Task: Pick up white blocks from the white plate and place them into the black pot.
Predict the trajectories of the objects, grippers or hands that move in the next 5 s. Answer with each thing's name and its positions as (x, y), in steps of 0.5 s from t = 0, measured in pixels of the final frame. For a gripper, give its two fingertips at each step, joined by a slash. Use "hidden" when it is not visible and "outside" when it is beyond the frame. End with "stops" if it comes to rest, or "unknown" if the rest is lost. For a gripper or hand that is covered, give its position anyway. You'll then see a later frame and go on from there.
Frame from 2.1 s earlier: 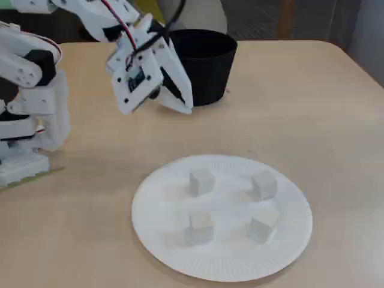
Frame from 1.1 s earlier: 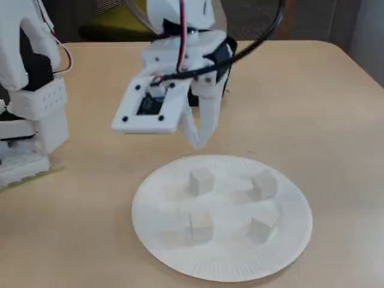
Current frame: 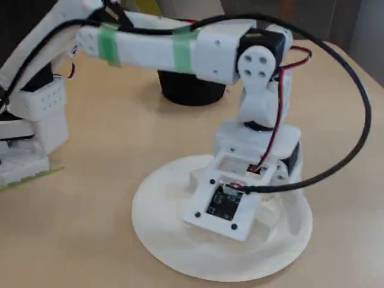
white block: (264, 224) (270, 221) (342, 34) hidden hidden (205, 36) hidden hidden hidden hidden hidden
gripper: (243, 218)/(288, 235) (262, 226)/(277, 232) (343, 58)/(362, 47) outside (193, 36)/(199, 28) (201, 50)/(219, 29) (186, 89)/(186, 89) (158, 165)/(159, 165) (169, 202)/(200, 200) (167, 212)/(216, 212) (184, 224)/(232, 223)

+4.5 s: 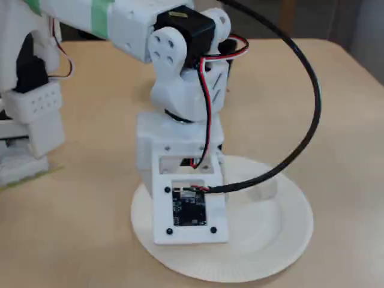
gripper: (167, 212)/(216, 212) (184, 224)/(232, 223) (199, 232)/(215, 232) outside outside (183, 34)/(191, 20) (192, 50)/(193, 49) (200, 108)/(200, 108) (219, 157)/(247, 141) (233, 174)/(265, 159) (247, 190)/(279, 176)

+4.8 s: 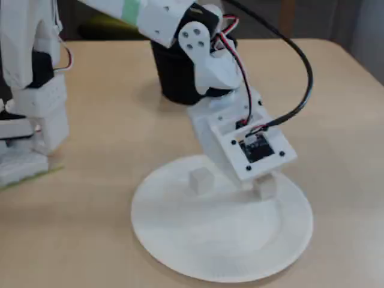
white block: (264, 185) (264, 185) (292, 68) hidden (188, 34) hidden hidden hidden hidden hidden hidden
white block: (202, 181) (202, 181) (202, 181) (202, 181) (202, 181) (202, 181) (202, 181) (202, 181) (202, 181) (202, 181) (225, 146)
gripper: (242, 187)/(274, 173) (254, 190)/(268, 184) (293, 143)/(306, 134) (214, 1)/outside (188, 40)/(193, 30) (199, 43)/(212, 20) (202, 96)/(202, 96) (185, 148)/(185, 148) (187, 168)/(210, 155) (190, 183)/(214, 170) (192, 193)/(207, 186)

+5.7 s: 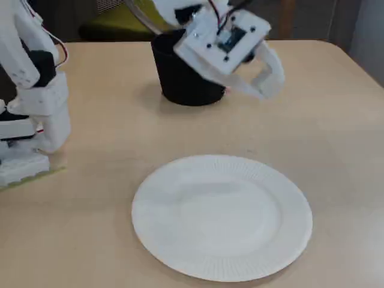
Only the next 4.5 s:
gripper: (266, 104)/(277, 92) outside (190, 36)/(195, 25) (185, 41)/(197, 8) outside (156, 48)/(156, 48) (149, 116)/(149, 116) (147, 131)/(147, 131) stops

